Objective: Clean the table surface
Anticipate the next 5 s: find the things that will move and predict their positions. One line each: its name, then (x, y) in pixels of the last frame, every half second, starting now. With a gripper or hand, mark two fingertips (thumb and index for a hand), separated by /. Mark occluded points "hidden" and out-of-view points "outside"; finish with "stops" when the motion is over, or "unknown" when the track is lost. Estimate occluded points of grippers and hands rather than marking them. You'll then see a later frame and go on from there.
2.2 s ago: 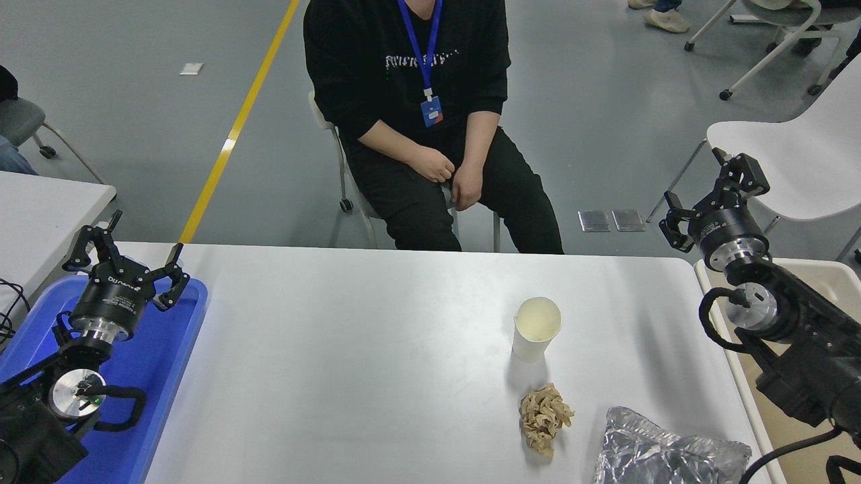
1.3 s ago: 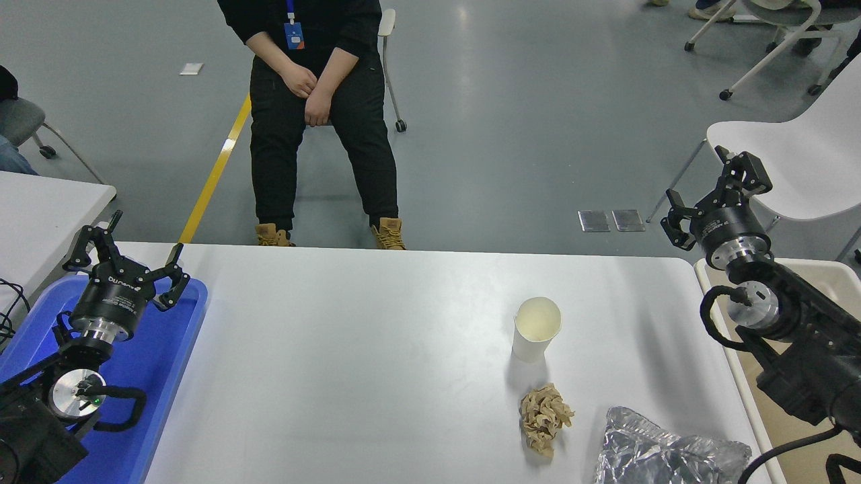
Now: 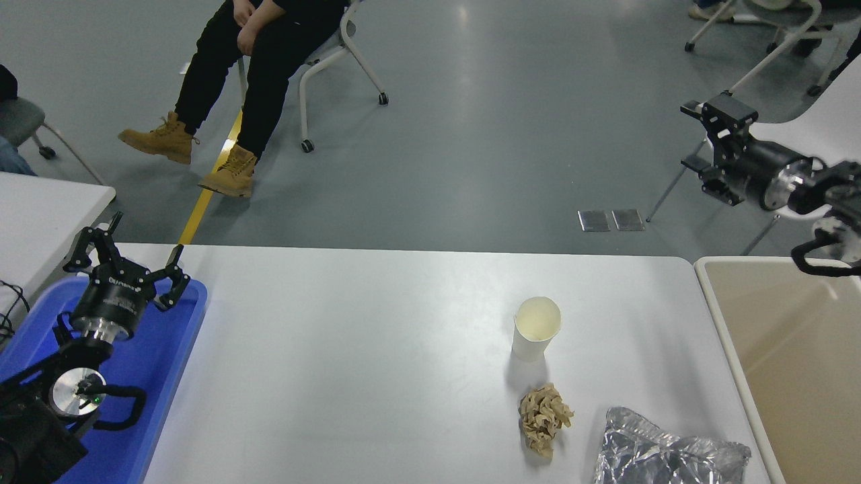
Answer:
white paper cup: (535, 328) (535, 328) (535, 328) (535, 328) (535, 328) (535, 328) (536, 328) (544, 329) (533, 311) (514, 275) (533, 188)
left hand: (252, 12)/(245, 24) (245, 3)/(239, 12) outside outside outside outside outside outside outside (221, 4)/(217, 11) (224, 22)/(217, 35)
right hand: (239, 39)/(245, 54) (236, 18)/(239, 29) (237, 5)/(240, 12) (238, 1)/(241, 7) outside outside outside (241, 2)/(243, 10) (245, 7)/(249, 17) (254, 3)/(259, 11) (267, 15)/(272, 26)
robot's right gripper: (680, 101)/(684, 150) (607, 120)/(640, 151) (517, 220)/(561, 217) (499, 283)/(541, 272) (517, 296)/(560, 287) (527, 312)/(569, 303) (534, 321)/(561, 314) (550, 325)/(550, 325) (544, 316)/(544, 316) (519, 269)/(519, 269) (527, 181)/(527, 181)

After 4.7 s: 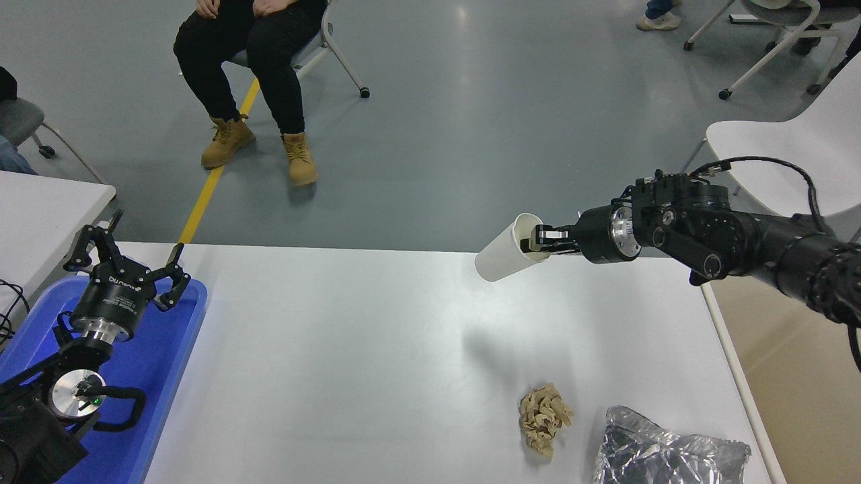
white paper cup: (511, 249) (549, 146) (676, 102) (808, 145) (857, 208) hidden (842, 378) (819, 390) (811, 369) (770, 401) hidden
left hand: (218, 8)/(214, 17) (228, 32)/(220, 47) (264, 37)/(257, 51) (297, 36)/(291, 48) (329, 43)/(322, 55) (349, 54)/(344, 66) (367, 86)/(362, 98) (411, 89)/(405, 102) (463, 99)/(456, 112) (492, 106)/(485, 120) (506, 110)/(499, 124)
right hand: (253, 7)/(260, 15) (277, 20)/(280, 33) (295, 11)/(300, 23) (313, 7)/(320, 19) (327, 14)/(335, 28) (368, 19)/(377, 34) (425, 16)/(441, 23) (462, 27)/(478, 34) (496, 37)/(512, 44) (517, 43)/(532, 50) (527, 48)/(543, 53)
robot's right gripper: (520, 235)/(520, 235) (551, 141)/(551, 141) (689, 98)/(689, 98) (837, 147)/(837, 147) outside outside outside (830, 398)/(830, 398) (823, 376)/(823, 376) (815, 346)/(850, 387) (824, 316)/outside

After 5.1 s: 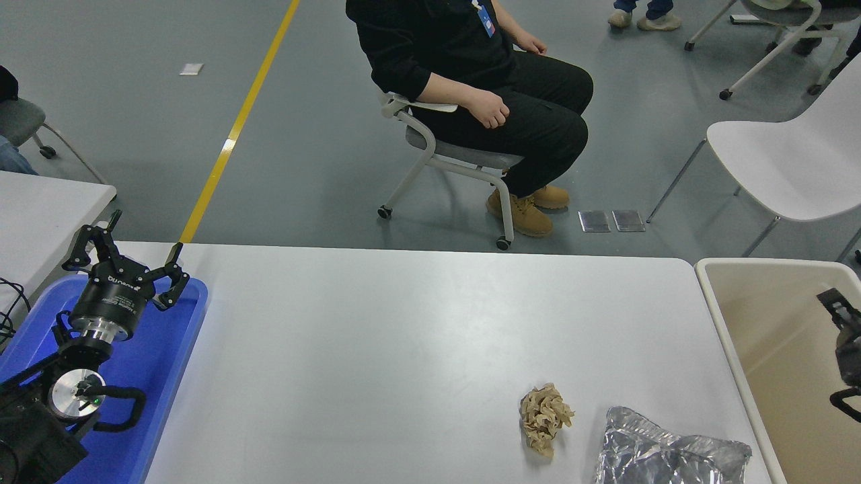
left hand: (509, 110)/(502, 125) (509, 110)/(502, 125) (489, 119)/(482, 133) (482, 122)/(475, 138) (462, 134)/(453, 149) (424, 147)/(414, 160) (378, 158)/(369, 171) (346, 163)/(336, 176) (332, 161)/(321, 173) (336, 136)/(327, 148) (344, 83)/(333, 93)
right hand: (529, 48)/(545, 54) (529, 48)/(545, 54) (531, 58)/(546, 64) (539, 66)/(554, 73) (546, 92)/(560, 101) (537, 133)/(547, 145) (506, 176)/(513, 191) (474, 205)/(480, 222) (449, 213)/(455, 230) (443, 194)/(447, 209) (403, 159)/(407, 174)
robot's right gripper: (834, 297)/outside outside outside outside outside/(801, 30) (763, 64)/(709, 117) (717, 126)/(669, 169) (703, 157)/(657, 197) (744, 133)/(700, 178) (828, 49)/(792, 109) (733, 78)/(761, 116)

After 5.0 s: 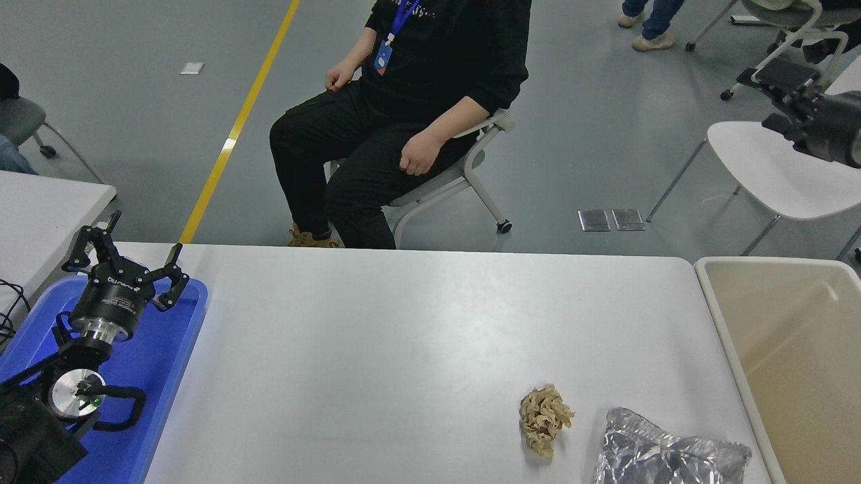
left hand: (344, 82)/(334, 91) (363, 46)/(352, 54) (379, 19)/(371, 27) outside outside outside outside outside outside outside outside
right hand: (402, 159)/(406, 173) (364, 125)/(368, 139) (342, 91)/(346, 104) (335, 69)/(339, 83) (339, 46)/(345, 59) (346, 29)/(351, 41) (350, 21)/(356, 34) (344, 28)/(350, 40) (341, 47)/(346, 59) (337, 53)/(343, 66) (343, 58)/(348, 70)
robot's right gripper: (732, 80)/(761, 117) (661, 176)/(707, 179) (676, 275)/(722, 267) (753, 344)/(803, 347) (760, 419)/(810, 429) (732, 456)/(778, 465) (716, 478)/(760, 483) outside outside outside (698, 483)/(698, 483)

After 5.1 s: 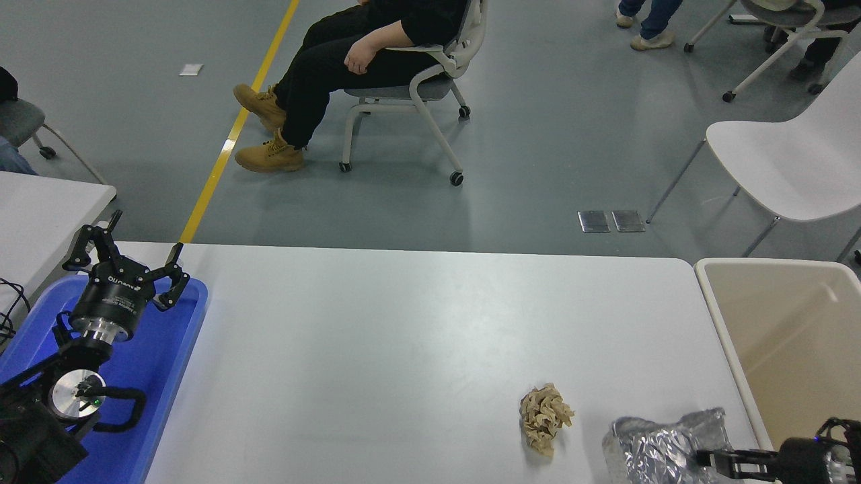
crumpled silver foil bag: (669, 457) (673, 358) (660, 253) (645, 148) (780, 141) (838, 197) (849, 249) (846, 295) (830, 336) (808, 364) (803, 372)
left hand: outside (352, 1)/(344, 5) (341, 14)/(333, 21) (327, 30)/(320, 40) (327, 39)/(320, 51) (339, 50)/(331, 60) (344, 52)/(336, 64) (332, 47)/(323, 59) (311, 35)/(303, 47) (313, 58)/(304, 70) (316, 89)/(306, 101)
right hand: (346, 59)/(351, 71) (359, 61)/(365, 74) (386, 59)/(391, 73) (415, 56)/(420, 71) (424, 48)/(433, 63) (433, 38)/(443, 51) (434, 32)/(445, 46) (430, 28)/(440, 41) (429, 10)/(435, 22) (440, 28)/(443, 41) (444, 61)/(451, 75)
robot's right gripper: (695, 458)/(695, 458) (693, 352)/(693, 352) (664, 273)/(664, 273) (654, 154)/(654, 154) (797, 158)/(797, 158) outside outside outside outside outside (851, 387)/outside

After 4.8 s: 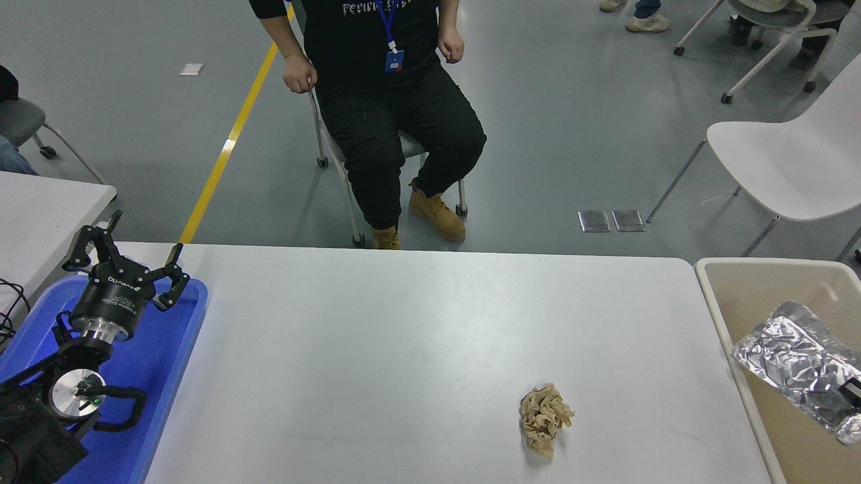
left hand: (315, 79)/(305, 91) (318, 105)/(308, 118) (405, 140)/(398, 151) (401, 137)/(394, 148) (401, 126)/(393, 137) (396, 99)/(389, 109) (380, 85)/(374, 95) (362, 83)/(355, 94) (365, 83)/(358, 95) (373, 108)/(366, 120) (370, 145)/(362, 159)
right hand: (441, 48)/(448, 62) (448, 82)/(457, 96) (414, 141)/(418, 157) (414, 138)/(418, 153) (410, 129)/(414, 144) (402, 101)/(406, 116) (384, 85)/(388, 98) (367, 85)/(370, 98) (365, 87)/(366, 101) (371, 113)/(372, 125) (366, 153)/(369, 167)
robot's right gripper: (855, 400)/outside (850, 372)/outside outside outside outside outside (851, 15)/(787, 75) (774, 119)/(723, 163) (744, 164)/(698, 205) (758, 139)/(722, 187) (701, 121)/(712, 164)

